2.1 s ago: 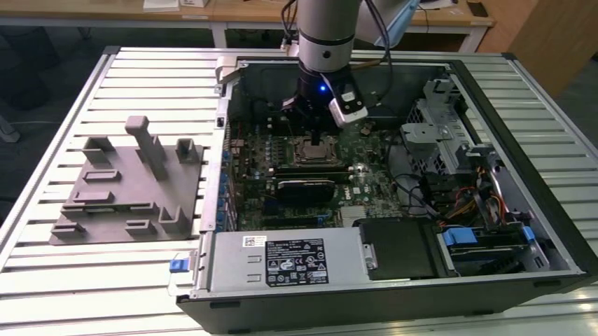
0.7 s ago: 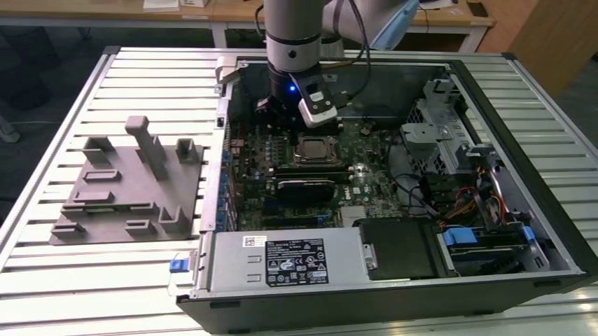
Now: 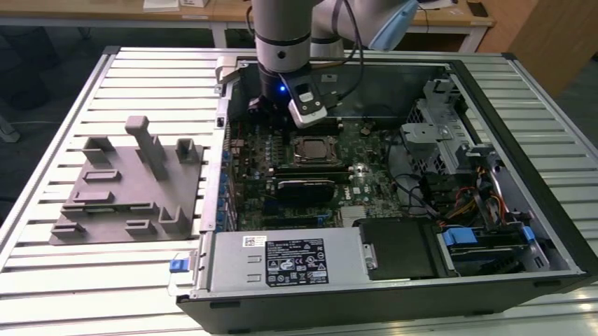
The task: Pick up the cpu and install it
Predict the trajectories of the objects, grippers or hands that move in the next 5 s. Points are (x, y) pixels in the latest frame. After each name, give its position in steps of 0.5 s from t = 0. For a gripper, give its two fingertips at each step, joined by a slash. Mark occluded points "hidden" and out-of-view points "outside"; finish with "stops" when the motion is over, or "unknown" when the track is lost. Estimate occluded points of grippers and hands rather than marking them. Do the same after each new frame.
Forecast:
gripper: (287, 142)/(287, 142) (287, 140)/(287, 140) (288, 135)/(288, 135) (288, 133)/(288, 133) (288, 133)/(288, 133) (287, 132)/(287, 132) (284, 131)/(283, 131) (282, 131)/(282, 131) (280, 128)/(279, 128) (279, 124)/(278, 124) (278, 120)/(278, 120)

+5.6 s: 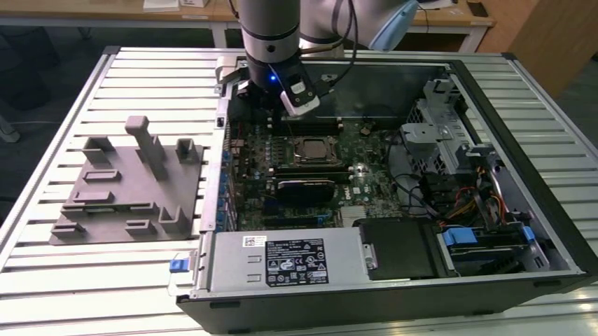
metal CPU socket lever: (288, 129) (292, 128) (296, 127) (302, 128) (308, 130) stops
gripper: (278, 118)/(278, 118) (279, 118)/(279, 118) (286, 118)/(285, 118) (295, 118)/(295, 118) (300, 118)/(299, 118) (300, 118)/(300, 118) (301, 119)/(301, 119) (304, 120)/(303, 120) (306, 122)/(305, 122) stops

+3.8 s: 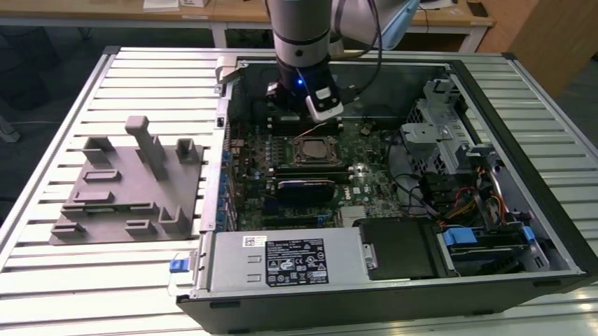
gripper: (305, 121)/(305, 121) (307, 123)/(306, 123) (308, 125)/(308, 125) (310, 126)/(309, 126) (311, 128)/(311, 127) (313, 128)/(313, 128) stops

